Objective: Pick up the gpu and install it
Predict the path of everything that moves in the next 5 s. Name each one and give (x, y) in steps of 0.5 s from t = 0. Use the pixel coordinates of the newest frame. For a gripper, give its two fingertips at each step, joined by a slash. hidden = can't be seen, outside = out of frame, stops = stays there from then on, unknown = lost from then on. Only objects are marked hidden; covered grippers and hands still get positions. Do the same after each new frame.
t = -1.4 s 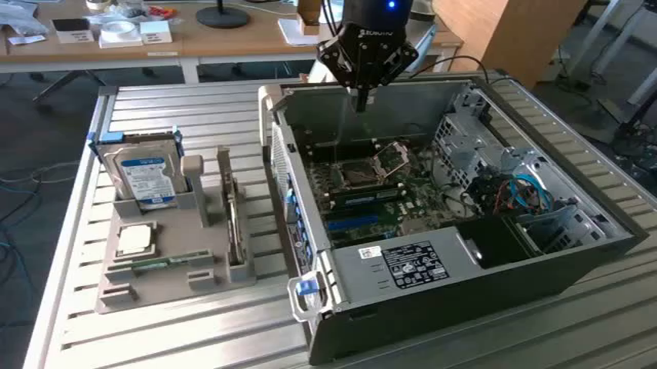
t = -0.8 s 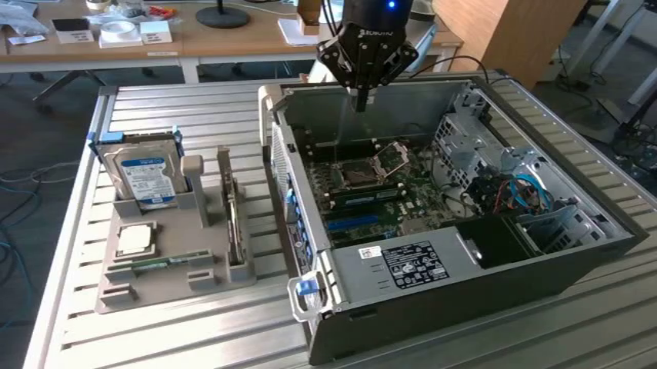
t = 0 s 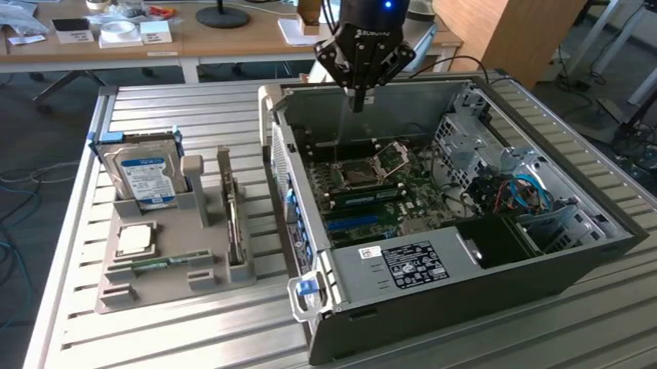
gripper: (353, 109)/(353, 109) (350, 110)/(349, 110) (346, 110)/(345, 110) (342, 110)/(342, 110) (337, 111)/(336, 111) (333, 111)/(333, 111) (329, 112)/(328, 112) (326, 112)/(326, 112) (323, 112)/(323, 112) (319, 113)/(319, 113) (316, 113)/(315, 113)

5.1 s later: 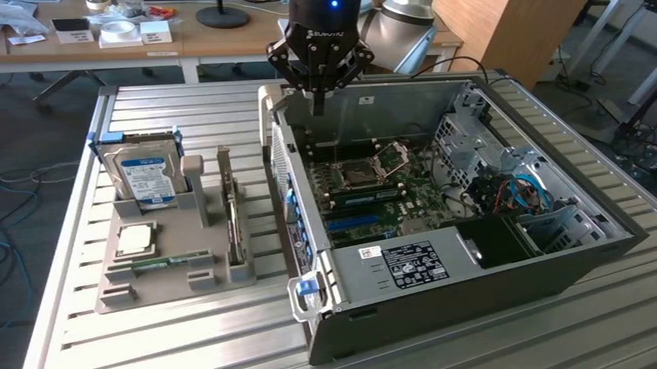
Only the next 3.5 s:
gripper: (315, 113)/(315, 113) (313, 113)/(313, 113) (311, 114)/(311, 114) (309, 114)/(308, 114) (305, 114)/(305, 114) (301, 115)/(301, 115) (297, 115)/(297, 115) (293, 115)/(293, 115)

